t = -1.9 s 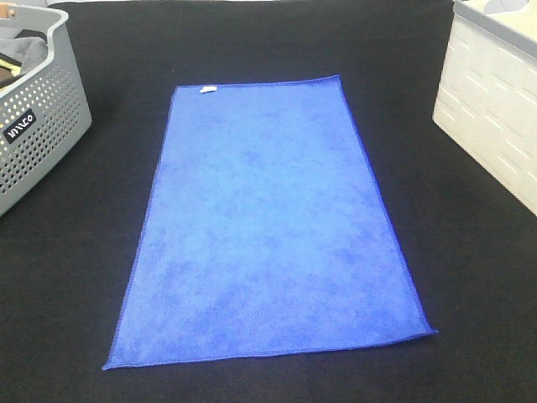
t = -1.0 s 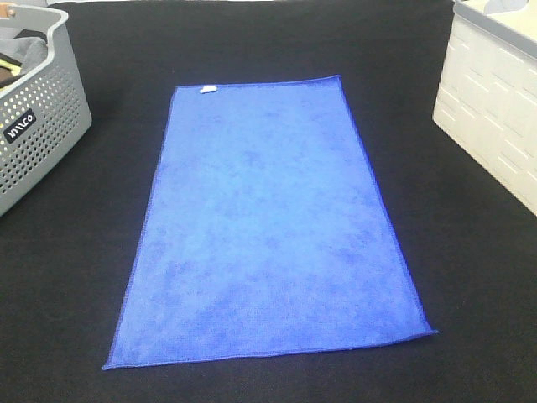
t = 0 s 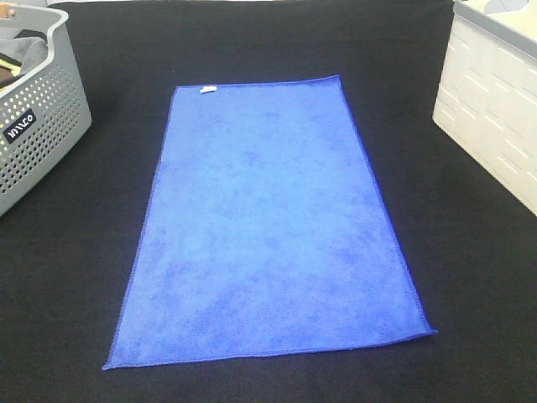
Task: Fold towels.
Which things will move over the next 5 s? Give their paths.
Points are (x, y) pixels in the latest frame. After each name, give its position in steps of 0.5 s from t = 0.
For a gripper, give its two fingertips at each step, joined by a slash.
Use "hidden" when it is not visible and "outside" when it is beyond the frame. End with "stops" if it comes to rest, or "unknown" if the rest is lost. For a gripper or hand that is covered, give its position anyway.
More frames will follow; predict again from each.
left gripper: outside outside outside outside outside outside (65, 269)/(8, 294) (96, 276)/(42, 305) (119, 294)/(69, 323) (128, 301)/(93, 322) (135, 306)/(115, 318)
right gripper: outside outside outside outside outside outside (474, 277)/(534, 301) (431, 266)/(490, 288) (402, 282)/(455, 304) (396, 289)/(433, 305) (392, 293)/(413, 303)

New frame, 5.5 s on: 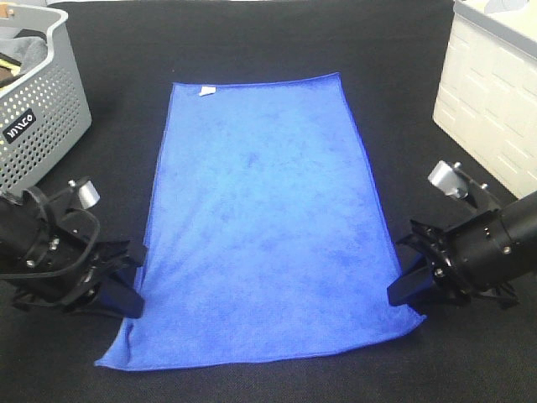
blue towel: (263, 233) (252, 271) (249, 272) (247, 238) (246, 199) (245, 166) (246, 163) stops
left gripper: (141, 311)/(137, 314) (90, 371)/(86, 375) (77, 369)/(73, 374) (99, 285)/(96, 290) (126, 190)/(123, 194) (150, 113)/(144, 117) (160, 107)/(144, 113) (183, 107)/(134, 119) (180, 130)/(137, 143) (151, 170)/(107, 184) (158, 185)/(120, 199)
right gripper: (389, 297)/(394, 301) (412, 368)/(417, 374) (416, 362)/(420, 368) (395, 277)/(399, 282) (370, 179)/(374, 183) (349, 102)/(353, 105) (341, 105)/(349, 109) (323, 107)/(367, 118) (324, 117)/(365, 134) (336, 132)/(380, 149) (334, 177)/(377, 193)

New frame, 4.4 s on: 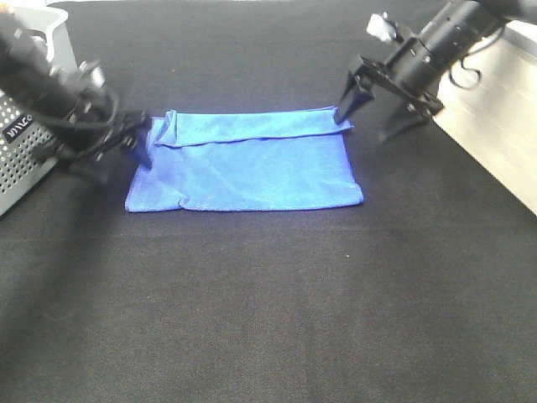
blue towel: (246, 162) (246, 162) (248, 162) (244, 175) (233, 220) (232, 223) (230, 210) stops
left gripper: (150, 166)/(106, 181) (156, 183)/(114, 199) (164, 191)/(148, 195) (147, 212)/(141, 213) (106, 258)/(100, 259) (99, 249)/(93, 250) (116, 206)/(111, 208) (137, 195)/(108, 199) (146, 199)/(98, 210) (148, 202)/(98, 217) (138, 201)/(120, 208)
right gripper: (336, 122)/(380, 139) (335, 173)/(381, 191) (330, 184)/(354, 188) (341, 196)/(348, 195) (368, 238)/(375, 236) (371, 231)/(377, 230) (354, 192)/(360, 192) (337, 185)/(364, 193) (329, 186)/(379, 199) (328, 185)/(383, 199) (328, 183)/(383, 198)

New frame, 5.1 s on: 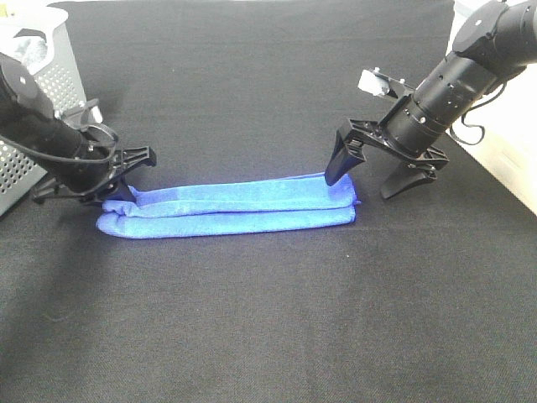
blue towel: (229, 207) (231, 203) (233, 199) (236, 197) (241, 201) (242, 201) (243, 201) stops
left gripper: (134, 201)/(128, 204) (180, 183)/(173, 186) (225, 165)/(217, 168) (257, 136)/(236, 143) (261, 86)/(201, 106) (217, 81)/(157, 99) (174, 76)/(114, 92) (172, 78)/(112, 93) (163, 71)/(99, 82) outside outside
right gripper: (328, 183)/(383, 197) (327, 184)/(383, 199) (326, 184)/(382, 201) (323, 176)/(377, 196) (314, 151)/(364, 177) (258, 153)/(306, 186) (201, 154)/(248, 196) (252, 166)/(290, 200) (289, 162)/(327, 196) (363, 104)/(428, 116) outside

